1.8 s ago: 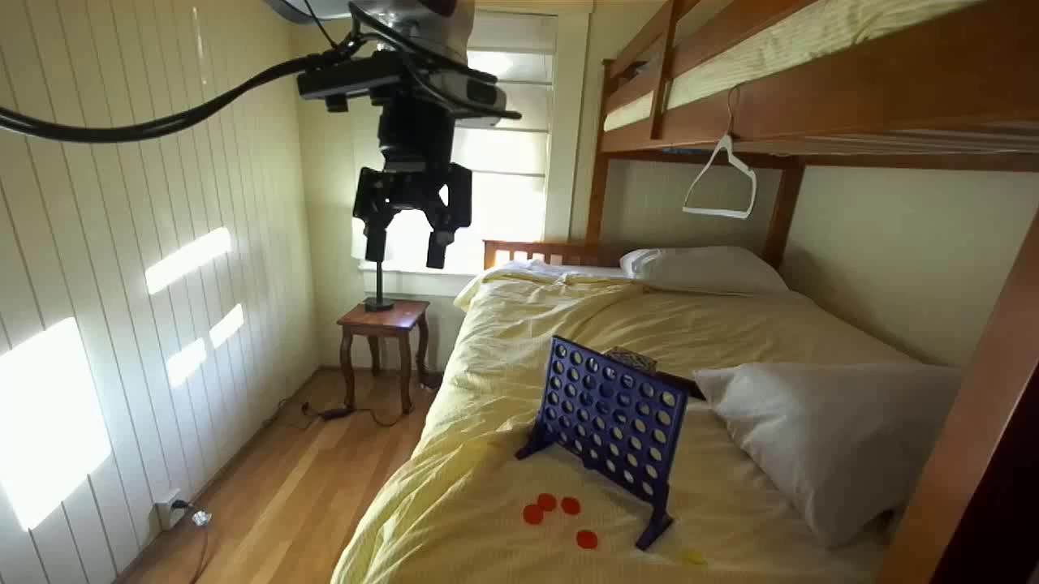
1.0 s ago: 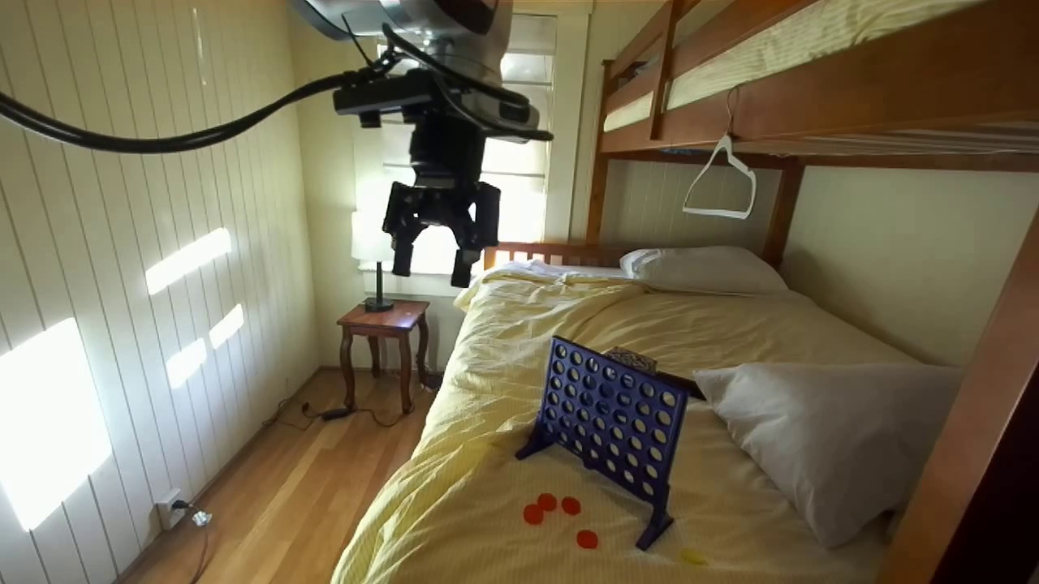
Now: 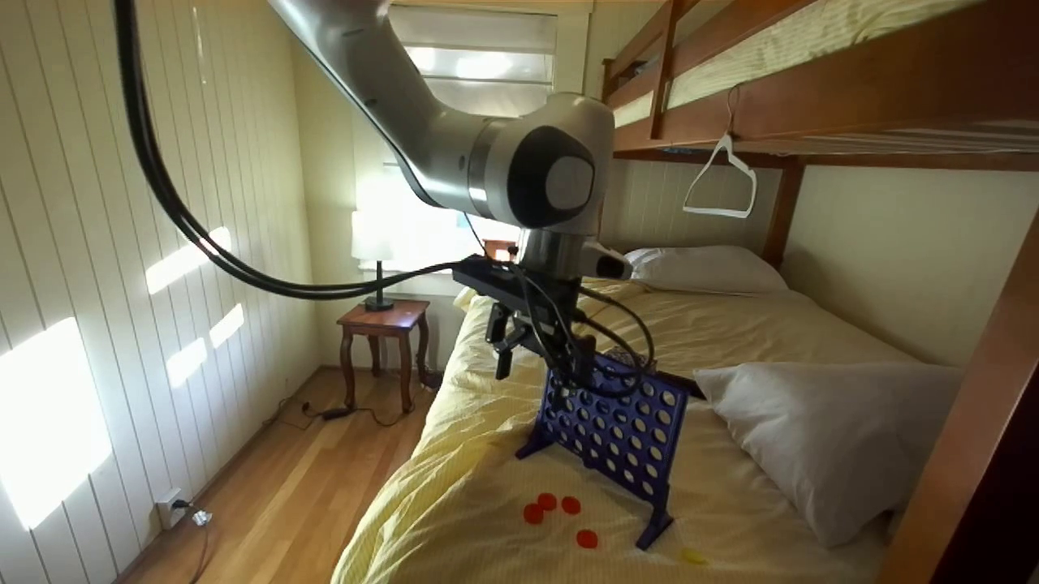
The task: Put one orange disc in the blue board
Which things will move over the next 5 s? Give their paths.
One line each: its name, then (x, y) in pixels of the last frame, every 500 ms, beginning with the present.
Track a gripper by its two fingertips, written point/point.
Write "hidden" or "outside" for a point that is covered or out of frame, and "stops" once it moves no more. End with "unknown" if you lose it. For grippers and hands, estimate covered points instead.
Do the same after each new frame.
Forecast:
gripper: (558, 409)/(507, 380) (557, 415)/(506, 386) (565, 428)/(516, 401) (581, 441)/(532, 415) (593, 479)/(543, 451) (603, 515)/(552, 485) (610, 537)/(559, 507) (612, 545)/(571, 522) (617, 547)/(581, 528) stops

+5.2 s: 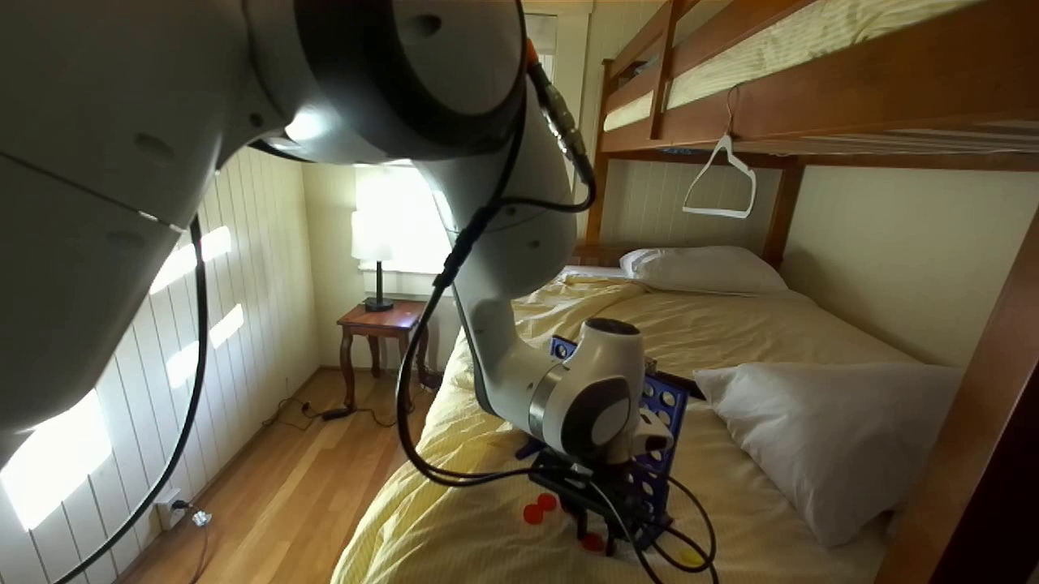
gripper: (612, 550)/(583, 535) (608, 548)/(587, 537) (618, 544)/(585, 527) (615, 543)/(587, 529) (611, 543)/(591, 533) (601, 539)/(601, 538) (614, 528)/(598, 521) (625, 532)/(580, 513) (613, 540)/(561, 512) (614, 551)/(563, 521) (606, 549)/(569, 526)

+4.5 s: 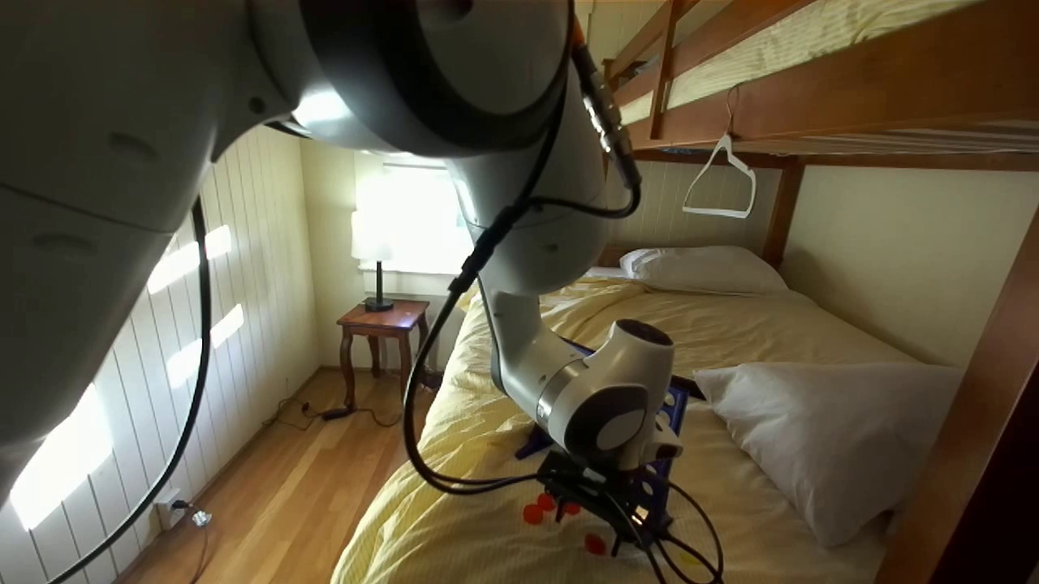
orange disc: (594, 543) (588, 542) (581, 540) (581, 540) (581, 539) (579, 540) (574, 536) (569, 519) (565, 518) (589, 500) (646, 453)
gripper: (614, 551)/(563, 521) (605, 548)/(570, 527) (590, 542)/(583, 537) (603, 544)/(573, 526) (607, 546)/(569, 523) (590, 543)/(580, 537) (587, 540)/(583, 537) (581, 519)/(577, 516) (571, 524)/(567, 520) (605, 500)/(600, 498) (663, 439)/(657, 439)

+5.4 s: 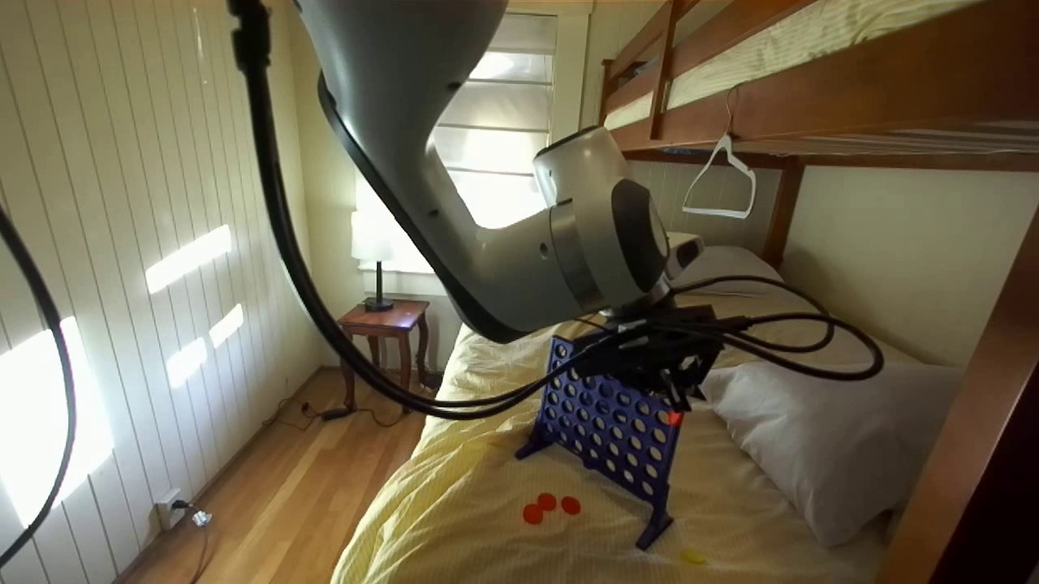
orange disc: (674, 417) (686, 408) (684, 388) (691, 360) hidden hidden hidden hidden hidden hidden (641, 493)
gripper: (685, 405)/(679, 406) (691, 402)/(686, 404) (687, 370)/(682, 373) (696, 346)/(692, 349) (680, 352)/(677, 356) (683, 364)/(680, 368) (681, 367)/(679, 371) (675, 369)/(672, 373) (671, 373)/(668, 376) (674, 369)/(664, 385) (685, 346)/(659, 387)

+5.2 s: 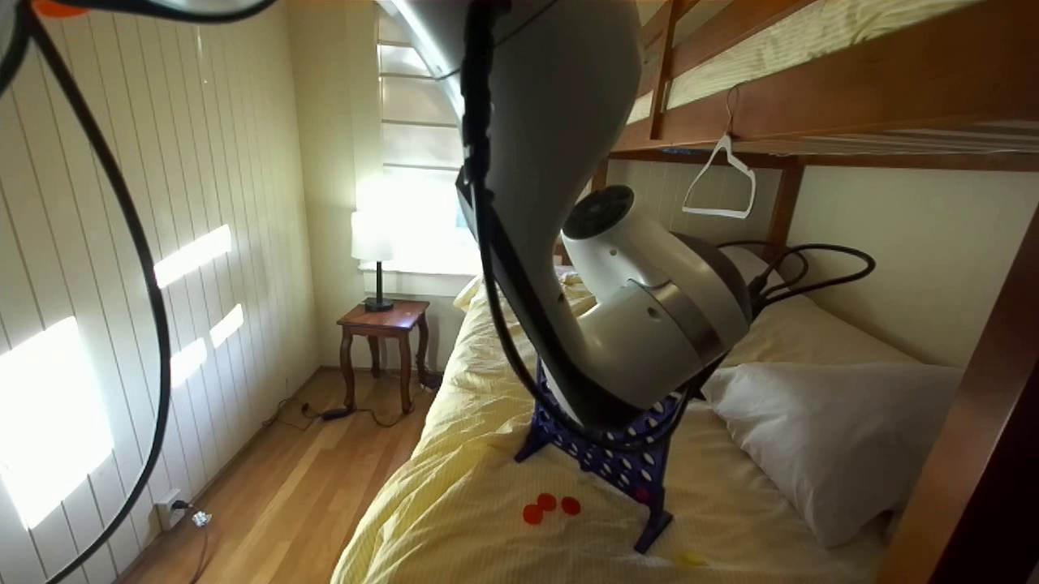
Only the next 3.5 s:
gripper: (690, 346)/(655, 391) (688, 368)/(642, 405) (697, 374)/(642, 401) (708, 374)/(648, 393) (714, 371)/(653, 388) (699, 381)/(636, 389) (667, 369)/(601, 363) (651, 365)/(587, 355)

